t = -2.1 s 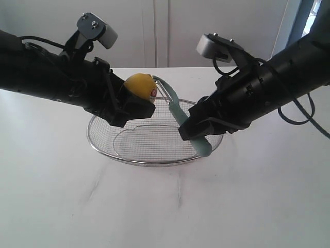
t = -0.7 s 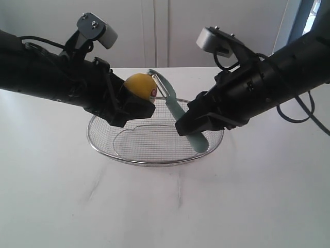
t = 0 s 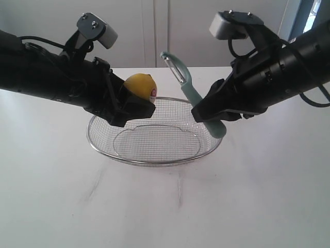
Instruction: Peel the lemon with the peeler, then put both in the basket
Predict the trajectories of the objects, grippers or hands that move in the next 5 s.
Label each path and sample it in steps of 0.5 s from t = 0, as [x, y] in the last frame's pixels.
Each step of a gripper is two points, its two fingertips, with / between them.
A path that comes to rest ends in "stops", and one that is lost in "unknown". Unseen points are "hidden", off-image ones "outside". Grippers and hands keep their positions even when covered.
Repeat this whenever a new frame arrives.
yellow lemon: [140, 89] [140, 89] [139, 87] [137, 86] [137, 86] [135, 83] stops
teal-handled peeler: [194, 96] [207, 92] [204, 86] [201, 79] [193, 86] [190, 103] [183, 120] [181, 127] [174, 137] [172, 139] [172, 139]
robot's left gripper: [136, 96]/[155, 111] [136, 96]/[155, 111] [134, 93]/[154, 108] [133, 91]/[153, 106] [133, 91]/[153, 106] [131, 89]/[152, 104] stops
robot's right gripper: [193, 117]/[204, 113] [205, 113]/[216, 109] [212, 111]/[224, 107] [199, 95]/[210, 92] [192, 100]/[202, 97] [192, 118]/[201, 114] [182, 134]/[191, 129] [182, 140]/[190, 135] [180, 141]/[192, 134] [179, 141]/[192, 134] [179, 132]/[193, 125]

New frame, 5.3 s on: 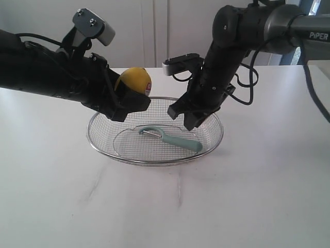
yellow lemon: [135, 83] [135, 83] [135, 83] [133, 83] [124, 84] [116, 85] [110, 88] [116, 93] [126, 101] [125, 109] [124, 110]
robot's left gripper: [130, 88]/[151, 103] [130, 88]/[151, 103] [130, 88]/[151, 103] [130, 89]/[151, 103] [131, 89]/[151, 104] [129, 100]/[147, 118] [95, 89]/[114, 109] [101, 95]/[119, 117] [116, 99]/[132, 119] [110, 111]/[126, 130] [112, 110]/[129, 126]
robot's right gripper: [185, 128]/[192, 125] [194, 124]/[194, 124] [224, 114]/[224, 114] [276, 113]/[276, 113] [281, 113]/[281, 113] [279, 113]/[279, 113] [277, 113]/[277, 113] [276, 113]/[276, 113] stops

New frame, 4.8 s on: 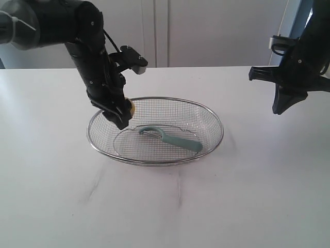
yellow lemon: [123, 109] [125, 112] [128, 116] [129, 121] [126, 128] stops
robot's left gripper: [110, 110]/[126, 127] [113, 111]/[132, 124] [119, 116]/[138, 126] [121, 127]/[139, 137] [119, 131]/[137, 141] [119, 130]/[137, 140] [116, 131]/[139, 145] [115, 119]/[139, 133] [112, 108]/[130, 118] [116, 112]/[117, 113] [104, 112]/[106, 112]

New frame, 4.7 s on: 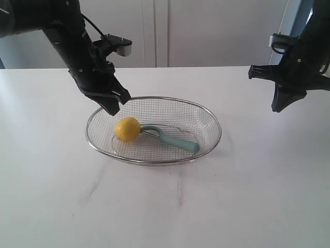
robot's left gripper: [115, 113]/[117, 113] [93, 113]/[95, 114] [62, 116]/[63, 116] [48, 95]/[50, 95] [24, 81]/[26, 81] [3, 68]/[5, 68] stops
robot's right gripper: [274, 111]/[274, 111] [274, 111]/[274, 111] [274, 110]/[274, 110] [274, 110]/[274, 110] [274, 110]/[274, 110] [273, 108]/[273, 108] [271, 103]/[271, 103] stops

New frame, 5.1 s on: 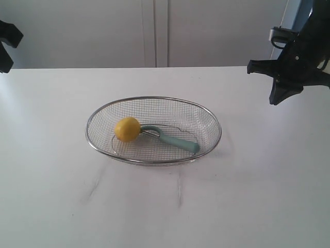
robot's left gripper: [4, 67]/[6, 67] [4, 67]/[6, 67] [8, 54]/[11, 54] outside outside outside outside outside stops
robot's right gripper: [271, 103]/[271, 103] [271, 103]/[271, 103] [271, 103]/[271, 103] [271, 103]/[271, 103] [271, 103]/[271, 103] [271, 103]/[271, 103] [270, 99]/[270, 99] [269, 95]/[270, 95] stops

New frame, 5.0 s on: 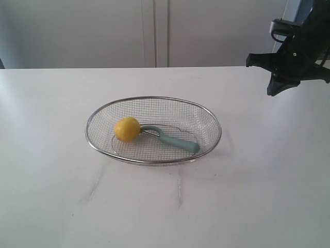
robot's right gripper: [269, 94]/[269, 94] [268, 97]/[268, 97] [261, 108]/[261, 108] [263, 89]/[263, 89] [294, 52]/[294, 52] outside outside outside outside outside outside

